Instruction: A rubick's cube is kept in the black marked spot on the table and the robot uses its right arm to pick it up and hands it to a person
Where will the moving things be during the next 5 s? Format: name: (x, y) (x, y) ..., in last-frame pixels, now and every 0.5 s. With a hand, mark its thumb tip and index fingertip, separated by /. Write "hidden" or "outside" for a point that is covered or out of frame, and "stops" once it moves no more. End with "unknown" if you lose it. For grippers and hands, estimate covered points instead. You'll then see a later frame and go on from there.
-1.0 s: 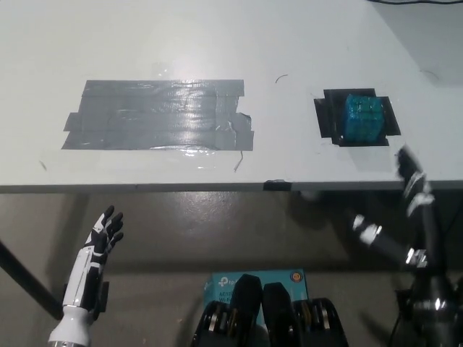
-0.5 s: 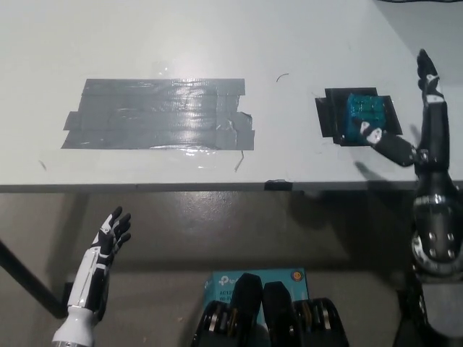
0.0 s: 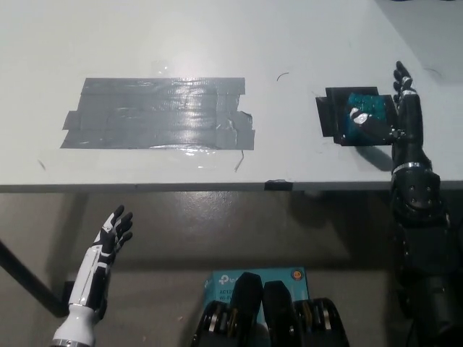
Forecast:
teal Rubik's cube: (364, 118) (364, 118) (362, 116) (368, 109) (374, 105) (386, 74) (377, 34) (327, 13) (295, 28) (279, 46) (270, 35)
left robot hand: (111, 232)/(122, 206) (111, 232)/(122, 206) (111, 228)/(123, 202) (113, 224)/(124, 198) (113, 224)/(125, 197) (114, 225)/(126, 199) (114, 224)/(127, 198) (114, 221)/(127, 194) (116, 218)/(128, 192) (117, 216)/(130, 189) (119, 215)/(132, 189)
right robot hand: (351, 109)/(399, 62) (339, 120)/(381, 81) (340, 113)/(379, 78) (348, 103)/(371, 79) (357, 96)/(380, 74) (375, 66)/(405, 36) (367, 25)/(407, 0) (313, 7)/(360, 0) (275, 24)/(307, 0) (265, 43)/(295, 11) (255, 51)/(285, 6)
human hand: outside outside outside outside outside outside (279, 27)/(306, 58) (247, 73)/(270, 123) (256, 47)/(276, 82) (257, 39)/(261, 77) (249, 25)/(248, 61)

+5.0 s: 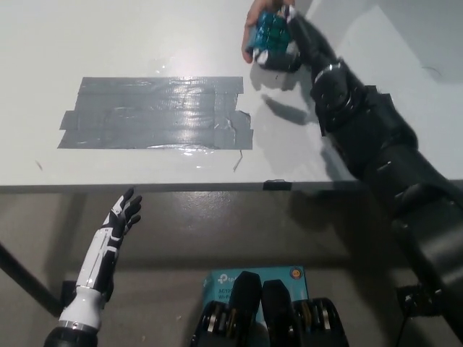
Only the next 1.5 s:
left robot hand: (119, 215)/(132, 189) (120, 225)/(132, 199) (120, 226)/(132, 200) (127, 237)/(134, 209)
right robot hand: (255, 51)/(285, 6) (259, 78)/(283, 24) (313, 198)/(341, 141) (365, 225)/(400, 161)

